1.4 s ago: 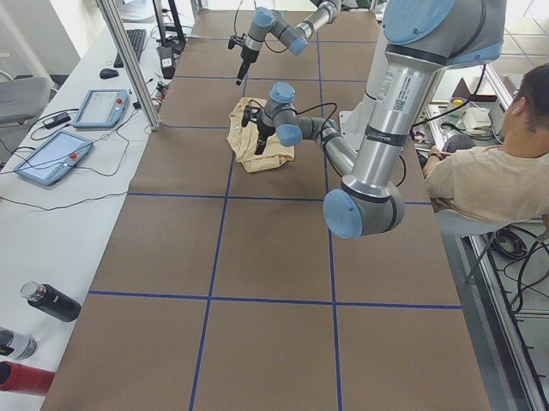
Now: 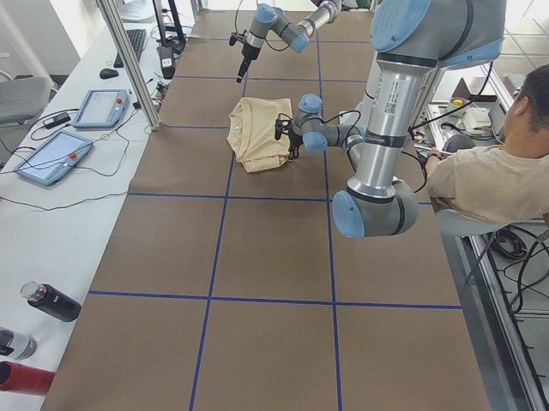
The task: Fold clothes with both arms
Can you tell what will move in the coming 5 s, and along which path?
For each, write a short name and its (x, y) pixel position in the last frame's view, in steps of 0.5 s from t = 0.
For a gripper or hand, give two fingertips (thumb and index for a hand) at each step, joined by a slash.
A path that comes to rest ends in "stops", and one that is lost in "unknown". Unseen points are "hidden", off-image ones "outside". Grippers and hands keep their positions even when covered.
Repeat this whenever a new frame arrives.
pale yellow shirt: (261, 134) (257, 139) (254, 144) (249, 148) (237, 150) (232, 150) (231, 150) (230, 150) (230, 150) (230, 150) (235, 147)
person's left hand: (440, 152)/(433, 147) (440, 151)/(433, 147) (439, 150)/(433, 146) (439, 150)/(432, 146) (439, 151)/(432, 146) (440, 150)/(433, 146) (442, 150)/(433, 146) (443, 149)/(434, 146) (445, 150)/(437, 147) (447, 151)/(441, 148) (449, 152)/(444, 148)
robot's left gripper: (290, 160)/(290, 151) (291, 155)/(291, 155) (278, 165)/(278, 165) (229, 176)/(229, 176) (189, 154)/(190, 154) (175, 158)/(179, 153) (168, 169)/(179, 155) (170, 169)/(181, 156) stops
robot's right gripper: (238, 83)/(242, 75) (239, 84)/(243, 76) (240, 85)/(244, 77) (241, 86)/(244, 78) (241, 86)/(245, 79) (243, 91)/(247, 83) (244, 107)/(250, 100) (253, 124)/(257, 119) (256, 127)/(258, 123) stops

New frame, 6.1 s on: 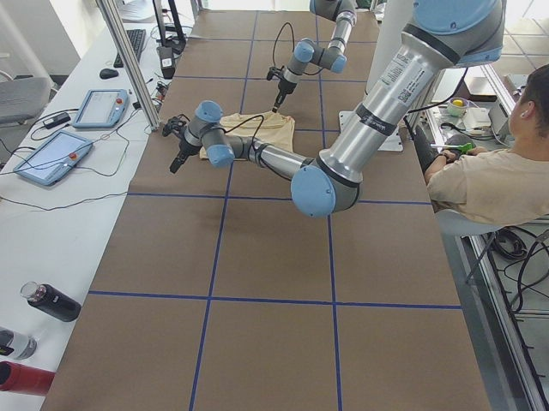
robot's right gripper: (273, 113)/(273, 112) (278, 115)/(279, 112) (281, 118)/(281, 108) (287, 120)/(283, 112) (289, 121)/(284, 114) (288, 120)/(286, 116) (288, 120)/(287, 118) (289, 120)/(287, 118) (289, 118)/(289, 118) (293, 107)/(293, 106) (300, 110)/(300, 107)

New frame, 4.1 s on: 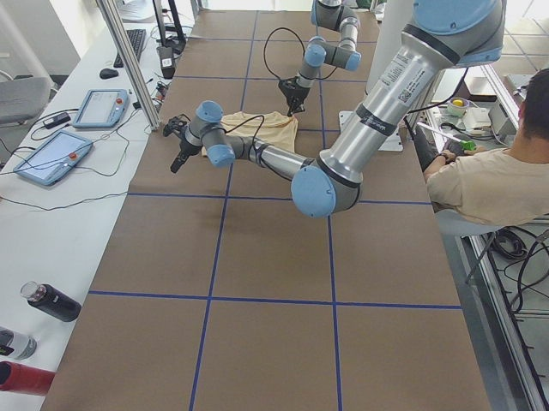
person's right hand: (466, 152)/(472, 148) (466, 152)/(471, 149) (465, 152)/(468, 148) (462, 152)/(464, 147) (460, 152)/(460, 145) outside outside outside outside outside outside
robot's left gripper: (174, 171)/(185, 158) (174, 170)/(185, 156) (177, 167)/(188, 153) (200, 155)/(208, 138) (253, 145)/(258, 126) (290, 151)/(291, 134) (294, 157)/(293, 143) (301, 156)/(299, 144) stops
robot's right gripper: (289, 116)/(289, 116) (295, 106)/(295, 106) (299, 111)/(298, 105) (281, 100)/(280, 90) (273, 86)/(272, 78) (271, 81)/(269, 74) stops

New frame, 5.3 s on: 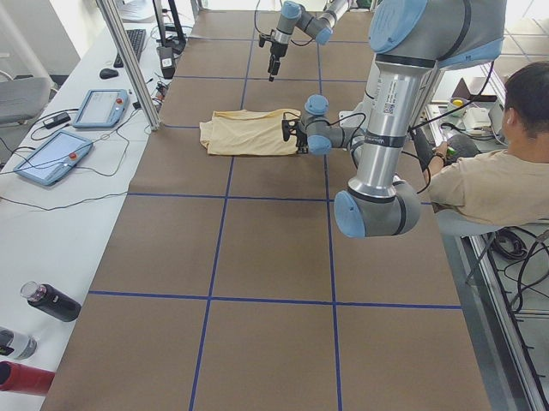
pale yellow shirt: (251, 133) (251, 133) (251, 133) (251, 133) (251, 133) (251, 133) (252, 133) (252, 132) (262, 127) (271, 123) (266, 125)
robot's left gripper: (298, 153)/(297, 146) (298, 150)/(298, 149) (298, 149)/(298, 149) (298, 149)/(298, 148) (298, 148)/(298, 148) (298, 148)/(298, 148) (298, 148)/(298, 148) (298, 146)/(298, 146) (303, 132)/(303, 132) (314, 118)/(314, 117) (298, 116)/(298, 115)
robot's right gripper: (270, 82)/(269, 74) (269, 89)/(270, 81) (272, 106)/(276, 99) (275, 115)/(279, 107) (277, 116)/(280, 110) (278, 116)/(280, 111) (279, 115)/(279, 113) (282, 113)/(282, 113) (298, 104)/(298, 104) (307, 94)/(307, 94) (292, 94)/(292, 94)

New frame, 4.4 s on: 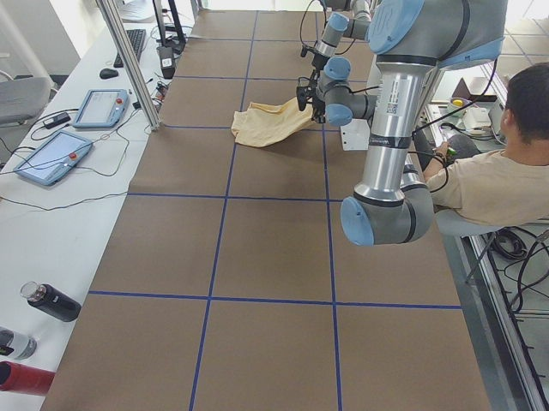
pale yellow shirt: (272, 122) (267, 125) (262, 127) (258, 128) (256, 126) (254, 124) stops
robot's left gripper: (313, 119)/(313, 119) (303, 116)/(303, 115) (274, 119)/(274, 118) (246, 125)/(246, 124) (233, 135)/(233, 130) (226, 141)/(229, 125) (226, 143)/(230, 127) (226, 142)/(230, 126) (226, 141)/(230, 125) (228, 139)/(232, 123) (232, 137)/(238, 120)
robot's right gripper: (307, 95)/(307, 95) (296, 93)/(296, 93) (274, 94)/(274, 94) (257, 99)/(257, 99) (247, 99)/(248, 97) (245, 101)/(250, 92) (258, 112)/(259, 101) (255, 108)/(255, 105) (239, 103)/(239, 102) (224, 110)/(225, 102) (221, 93)/(222, 82)

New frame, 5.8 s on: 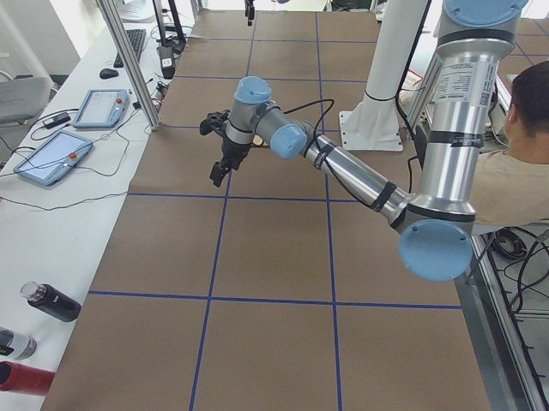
robot's left gripper: (217, 186)/(234, 171) (218, 257)/(234, 234) (229, 286)/(242, 258) (239, 289)/(250, 260) (249, 293)/(259, 263) (257, 301)/(265, 270) stops
robot's right gripper: (250, 27)/(247, 18) (279, 12)/(277, 4) (287, 12)/(286, 6) (282, 15)/(282, 8) stops

